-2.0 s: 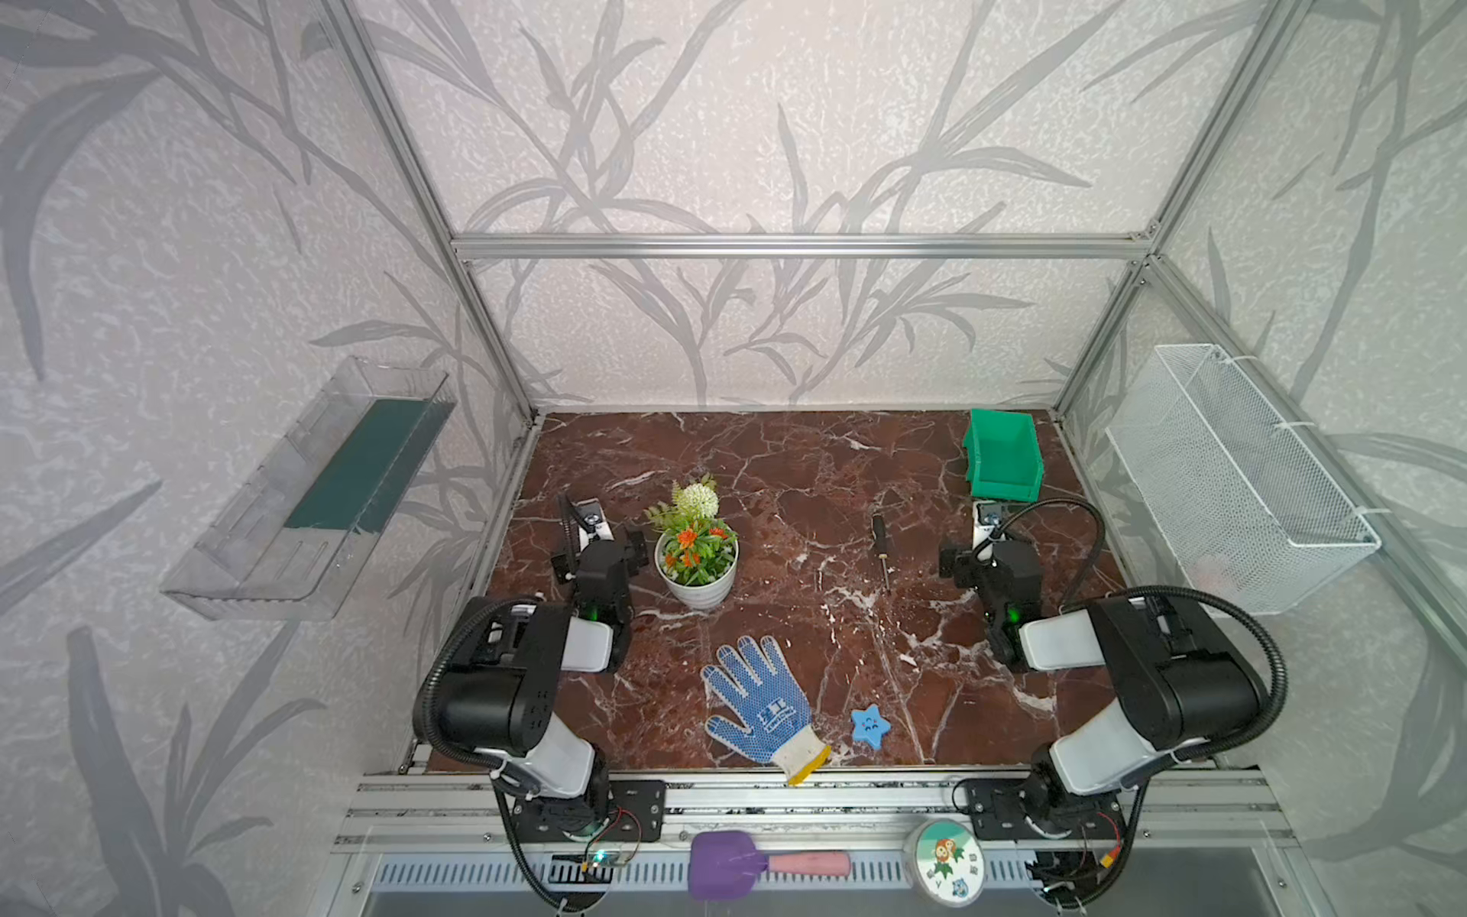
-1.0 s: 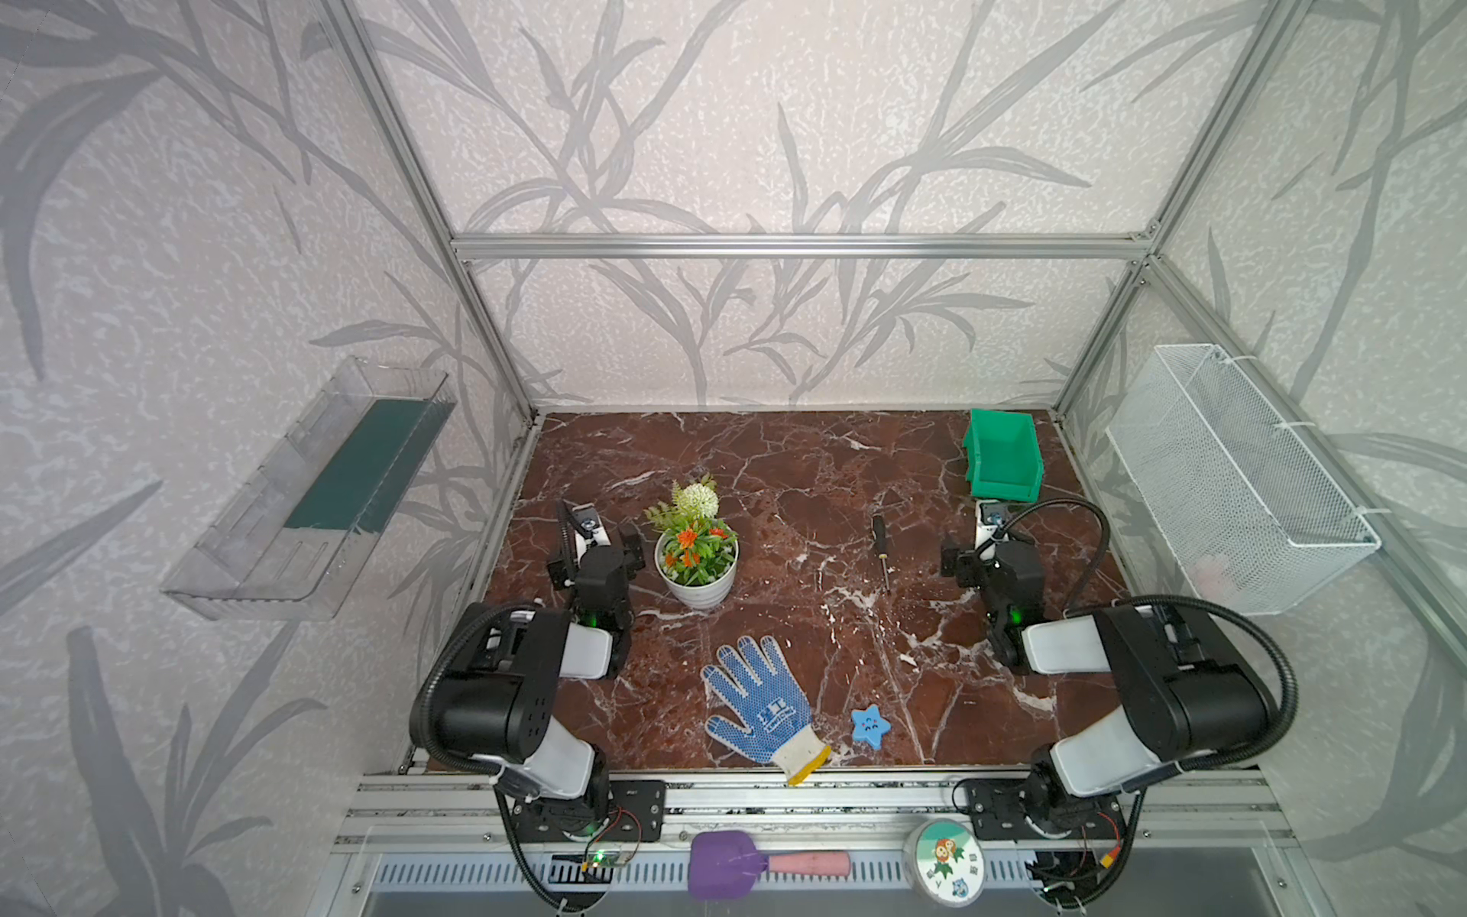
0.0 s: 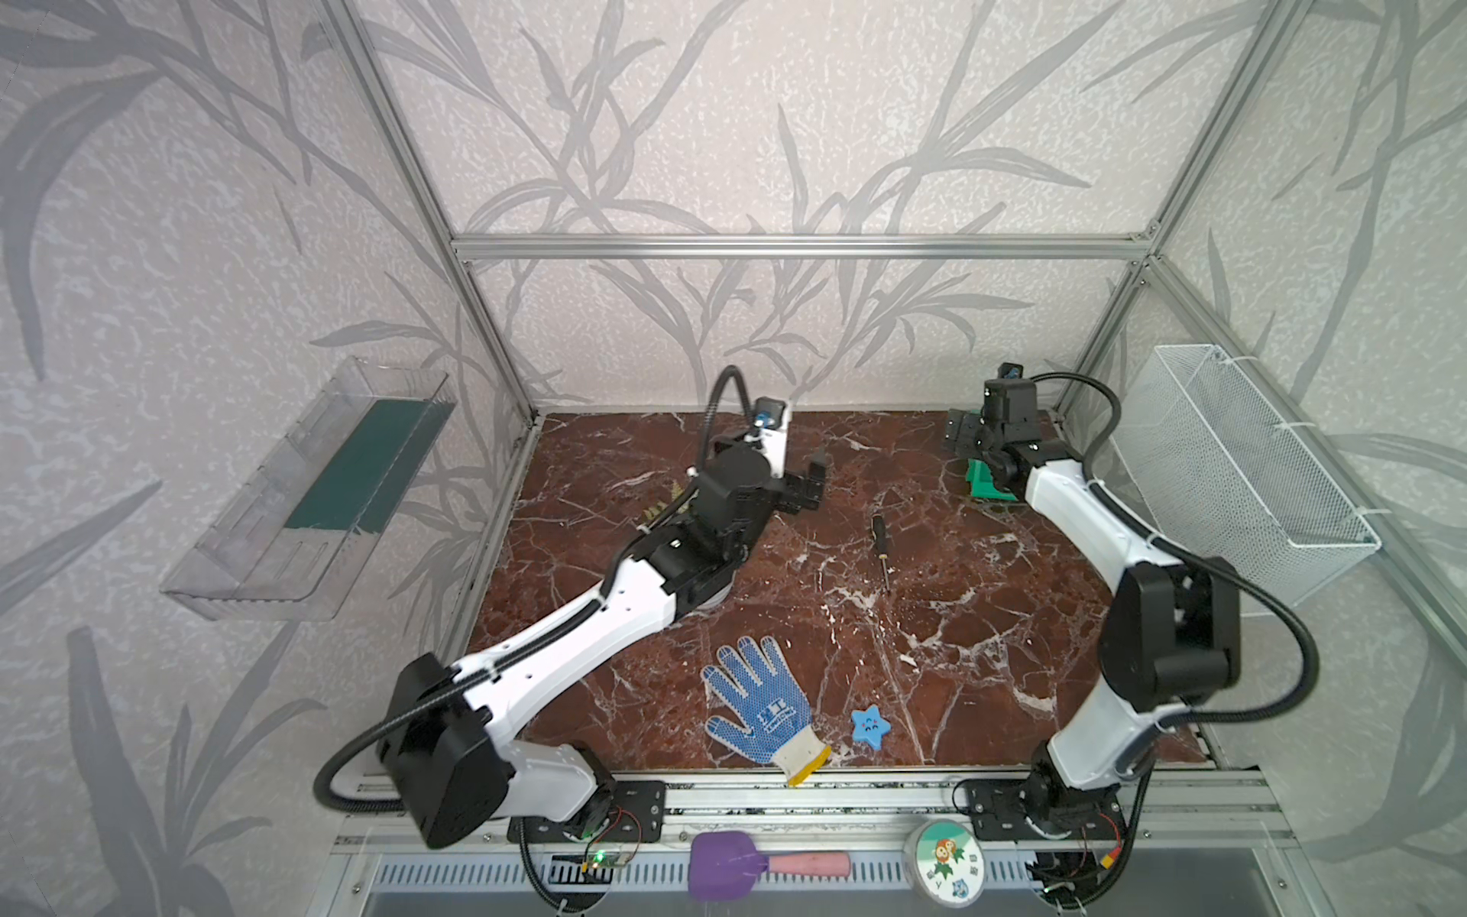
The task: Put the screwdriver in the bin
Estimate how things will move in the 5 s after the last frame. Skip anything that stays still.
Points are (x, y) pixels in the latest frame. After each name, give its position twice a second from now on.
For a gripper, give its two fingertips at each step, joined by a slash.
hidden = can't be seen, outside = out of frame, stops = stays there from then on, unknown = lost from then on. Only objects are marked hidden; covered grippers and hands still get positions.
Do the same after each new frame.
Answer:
green plastic bin: (1004, 454) (1004, 459) (1004, 468) (885, 500) (834, 523) (828, 529) stops
black and yellow screwdriver: (880, 543) (880, 543) (880, 543) (880, 543) (880, 543) (880, 543) (880, 543) (880, 543) (885, 545) (866, 513) (829, 498)
left gripper: (779, 470)/(821, 468) (846, 541)/(873, 516) (830, 566)/(857, 536) (728, 556)/(759, 531) (698, 565)/(730, 542) (721, 579)/(750, 552) (786, 595)/(812, 559) (807, 601)/(830, 559) (805, 601)/(828, 559) (787, 591)/(812, 549) (756, 589)/(781, 546)
right gripper: (954, 422)/(1006, 429) (956, 449)/(988, 454) (960, 468)/(974, 470) (854, 511)/(866, 511) (801, 537)/(814, 537) (822, 514)/(844, 526) (864, 517)/(890, 529) (873, 523)/(901, 534) (878, 533)/(897, 538) (857, 508)/(870, 506) (817, 498)/(829, 491)

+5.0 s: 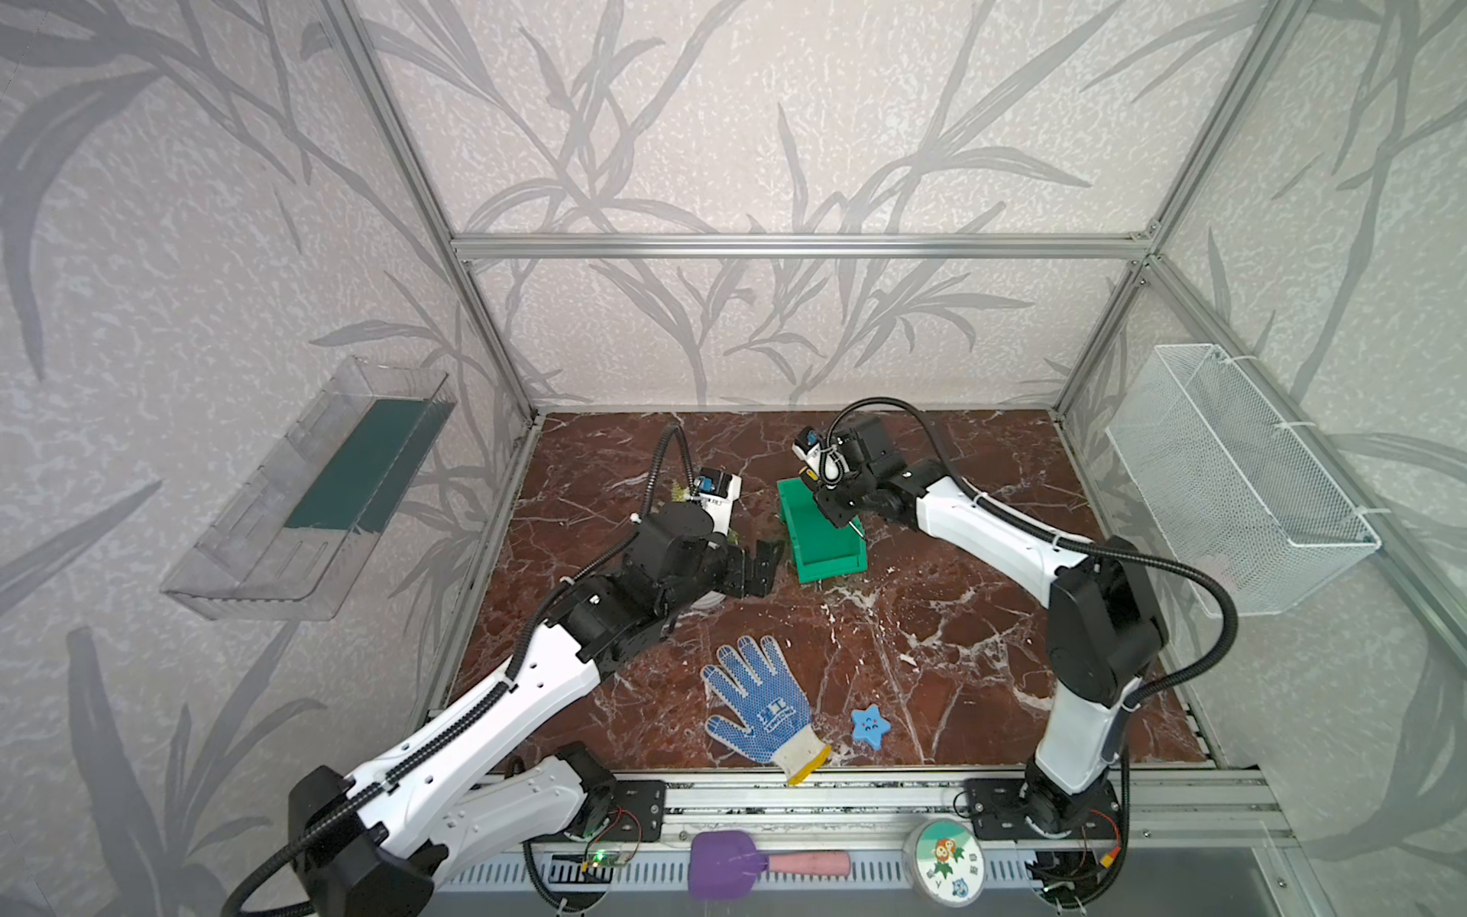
black and yellow screwdriver: (830, 497) (814, 511) (818, 525) stops
left gripper: (756, 589)/(782, 546) (752, 591)/(777, 548) (756, 594)/(782, 550) (756, 594)/(782, 550) (752, 594)/(777, 550) (738, 543)/(766, 502) (607, 470)/(637, 436) (527, 573)/(603, 537) (520, 585)/(601, 548) (548, 582)/(628, 557) (550, 555)/(630, 530)
right gripper: (818, 497)/(830, 491) (800, 509)/(814, 502) (805, 525)/(818, 518) (803, 525)/(820, 516) (798, 518)/(828, 525) (841, 477)/(878, 491) (990, 477)/(1027, 495) (965, 532)/(1044, 541) (947, 553)/(1034, 553) (954, 575)/(1043, 580) (938, 555)/(1027, 557)

